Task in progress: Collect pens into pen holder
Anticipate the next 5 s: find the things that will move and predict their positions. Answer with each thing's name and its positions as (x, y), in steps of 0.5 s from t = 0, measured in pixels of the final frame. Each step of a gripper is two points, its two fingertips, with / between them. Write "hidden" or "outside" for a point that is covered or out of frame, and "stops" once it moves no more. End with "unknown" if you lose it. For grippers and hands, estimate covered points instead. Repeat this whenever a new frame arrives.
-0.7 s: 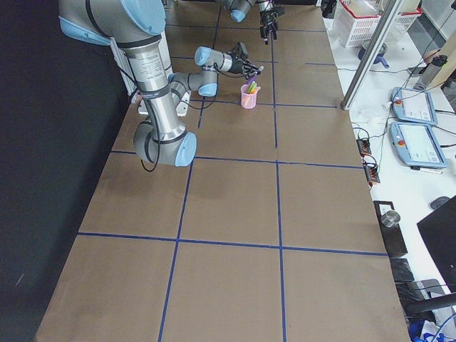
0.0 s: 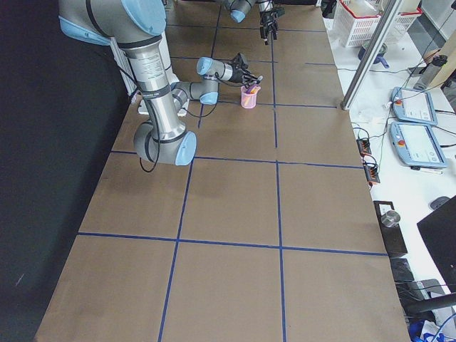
purple pen: (254, 85) (253, 90) (252, 95) hidden hidden hidden (252, 96) stops
robot's left gripper: (274, 41)/(266, 46) (274, 42)/(266, 46) (274, 41)/(266, 46) (278, 33)/(270, 39) (280, 17)/(275, 23) outside/(274, 5) outside outside outside stops
robot's right gripper: (258, 80)/(259, 82) (257, 79)/(259, 84) (252, 62)/(257, 75) (257, 60)/(262, 74) (271, 94)/(275, 106) (286, 140)/(290, 156) (286, 183)/(290, 205) (270, 208)/(271, 234) (252, 228)/(252, 255) (252, 231)/(250, 257) (256, 223)/(252, 249)

